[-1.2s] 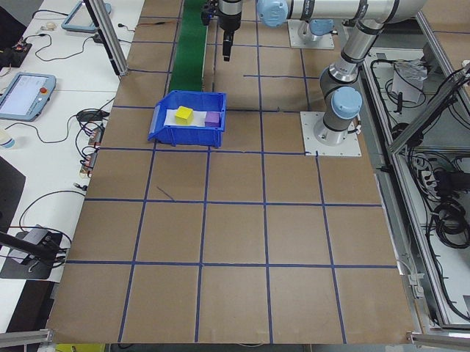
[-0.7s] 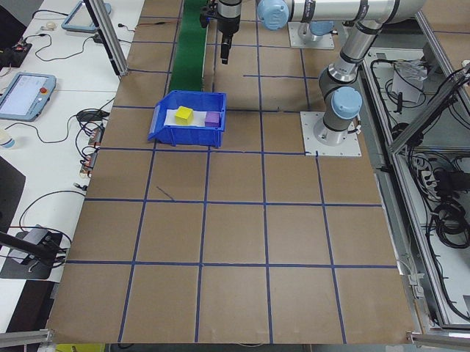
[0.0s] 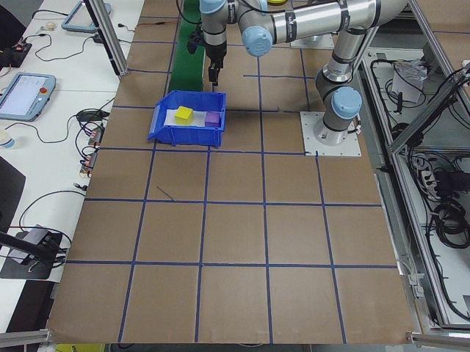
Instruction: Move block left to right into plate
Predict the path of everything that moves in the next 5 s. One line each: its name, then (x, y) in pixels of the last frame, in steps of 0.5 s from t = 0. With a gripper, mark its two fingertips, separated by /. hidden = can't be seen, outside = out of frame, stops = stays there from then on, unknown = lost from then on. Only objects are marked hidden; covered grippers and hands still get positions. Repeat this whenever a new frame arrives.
purple block: (212, 120) (212, 120) (212, 120) (212, 120) (208, 100) (203, 80) (197, 69) (189, 68) (190, 68) (193, 68) (194, 65)
robot's left gripper: (215, 85)/(220, 68) (205, 105)/(210, 89) (206, 117)/(212, 101) (210, 126)/(215, 113) (210, 125)/(212, 117) (200, 100)/(203, 92) (189, 69)/(192, 62) (180, 72)/(183, 64) (188, 76)/(193, 61) (183, 73)/(188, 58) (173, 93)/(180, 79)
robot's right gripper: (226, 2)/outside outside outside outside outside outside outside outside stops

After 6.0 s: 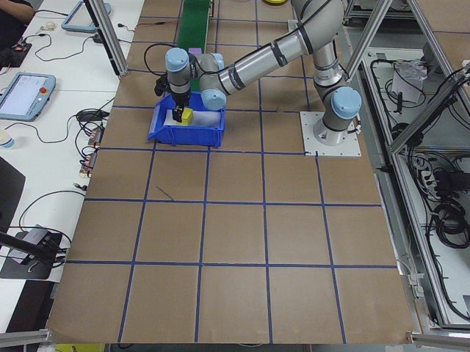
purple block: (195, 56) (196, 52) (196, 48) (197, 44) (198, 40) hidden hidden hidden hidden (199, 21) (199, 18)
yellow block: (184, 116) (182, 113) (180, 110) (179, 98) (182, 64) (182, 66) (182, 69) (182, 69) (183, 65) (184, 61) (185, 56)
robot's left gripper: (179, 120)/(186, 105) (182, 123)/(188, 108) (182, 120)/(184, 114) (178, 100)/(181, 93) (182, 66)/(185, 59) (177, 74)/(184, 59) (184, 77)/(190, 62) (203, 63)/(207, 47) (232, 59)/(234, 44) stops
robot's right gripper: outside outside (196, 9)/(198, 7) (194, 9)/(196, 10) stops

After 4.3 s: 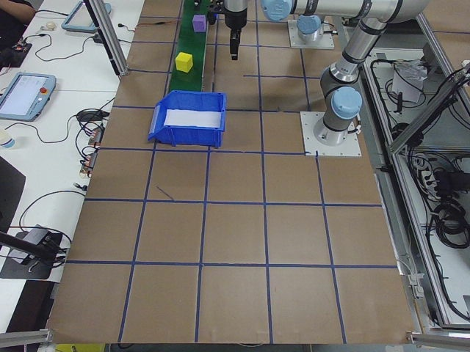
purple block: (199, 23) (199, 20) (200, 16) (200, 14) (200, 12) (199, 9) hidden hidden hidden hidden hidden
yellow block: (184, 62) (184, 58) (185, 54) (186, 49) (187, 45) (187, 41) (188, 37) (188, 34) (189, 30) (190, 26) (190, 22)
robot's left gripper: (234, 59)/(237, 44) (235, 61)/(237, 46) (226, 61)/(230, 46) (224, 60)/(227, 44) (225, 60)/(228, 45) (224, 59)/(227, 43) (223, 60)/(225, 46) (222, 61)/(225, 47) (222, 63)/(224, 49) stops
robot's right gripper: (196, 11)/(198, 11) (196, 10)/(199, 10) (198, 13)/(201, 11) (197, 15)/(200, 13) (199, 19)/(201, 18) (199, 14)/(200, 13) outside outside outside outside outside

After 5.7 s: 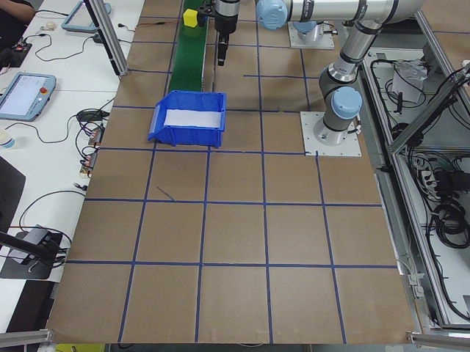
yellow block: (191, 18) (191, 14) (192, 11) (192, 8) hidden hidden hidden hidden hidden hidden hidden
robot's right gripper: outside (188, 1)/(196, 1) (187, 4)/(194, 4) (190, 11)/(193, 11) (196, 5)/(198, 3) outside outside outside outside outside outside

